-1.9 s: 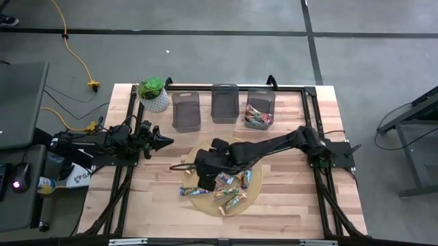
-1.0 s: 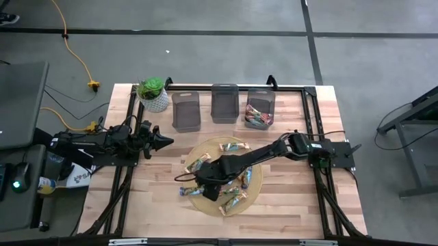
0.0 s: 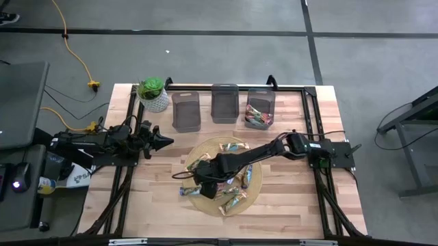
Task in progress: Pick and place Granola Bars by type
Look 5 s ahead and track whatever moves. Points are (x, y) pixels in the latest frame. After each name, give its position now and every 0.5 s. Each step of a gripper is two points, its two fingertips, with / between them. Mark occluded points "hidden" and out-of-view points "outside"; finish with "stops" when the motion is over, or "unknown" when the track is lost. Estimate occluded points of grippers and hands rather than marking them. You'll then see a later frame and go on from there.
pink granola bar: (217, 186) (217, 186) (217, 186) (218, 186) (209, 177) (198, 166) (195, 144) (215, 95) hidden (259, 105) (259, 108)
robot's right gripper: (209, 183)/(213, 174) (209, 184)/(213, 175) (209, 183)/(214, 175) (212, 183)/(216, 177) (210, 184)/(212, 181) (197, 188)/(198, 185) (195, 151)/(196, 148) (239, 101)/(241, 99) (261, 91)/(263, 89) (260, 108)/(261, 106) (258, 109)/(259, 107)

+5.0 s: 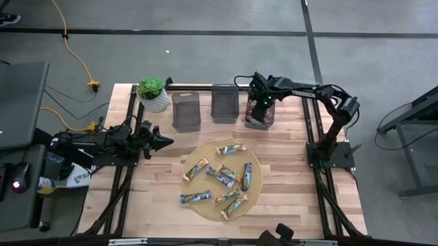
robot's right gripper: (258, 109)/(259, 107) (256, 109)/(259, 104) (247, 102)/(251, 97) (229, 112)/(233, 106) (216, 125)/(219, 119) (211, 132)/(213, 125) (213, 152)/(215, 145) (241, 164)/(247, 159) (243, 166)/(251, 162) (243, 166)/(253, 164) (242, 171)/(252, 169)

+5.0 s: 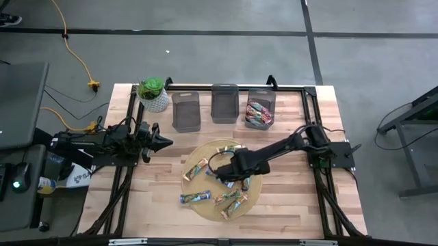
blue granola bar: (246, 176) (246, 176) (246, 176) (246, 177) (242, 171) (231, 155) (220, 139) (210, 115) (200, 85) (178, 93) (183, 103)
robot's right gripper: (242, 171)/(252, 169) (242, 171)/(252, 170) (241, 170)/(250, 169) (243, 170)/(247, 169) (244, 170)/(247, 169) (241, 164)/(245, 163) (224, 146)/(227, 145) (200, 112)/(202, 110) (196, 83)/(198, 81) (173, 93)/(174, 90) (176, 117)/(177, 115)

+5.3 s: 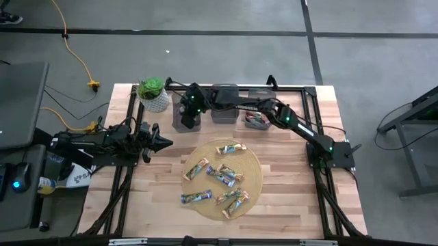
robot's right gripper: (181, 114)/(182, 112) (185, 116)/(187, 113) (182, 111)/(184, 106) (190, 131)/(191, 124) (207, 166)/(210, 159) (215, 178)/(218, 172) stops

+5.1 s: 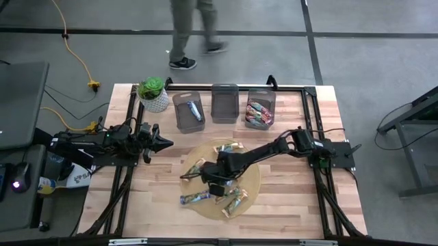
blue granola bar: (218, 176) (214, 177) (197, 166) (193, 130) (189, 93) (182, 86) (182, 101) (186, 113) (188, 119) stops
robot's right gripper: (215, 178)/(217, 174) (210, 180)/(211, 176) (194, 166)/(195, 163) (179, 123)/(180, 120) (182, 92)/(184, 89) (180, 82)/(181, 79) (180, 109)/(182, 106) (185, 117)/(186, 114) (188, 119)/(190, 116) (182, 113)/(185, 107) (177, 116)/(179, 109)

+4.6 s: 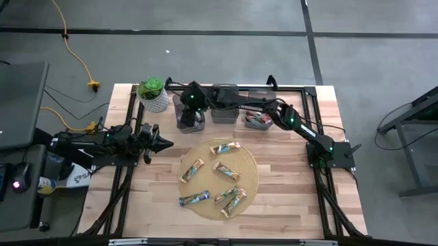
robot's right gripper: (182, 110)/(185, 104) (176, 122)/(177, 115) (179, 168)/(178, 159) (190, 188)/(188, 179) (191, 195)/(190, 186) (199, 201)/(196, 193) (200, 202)/(197, 194) (199, 203)/(197, 195) (199, 201)/(196, 193) (197, 203)/(195, 195) (195, 204)/(193, 195)

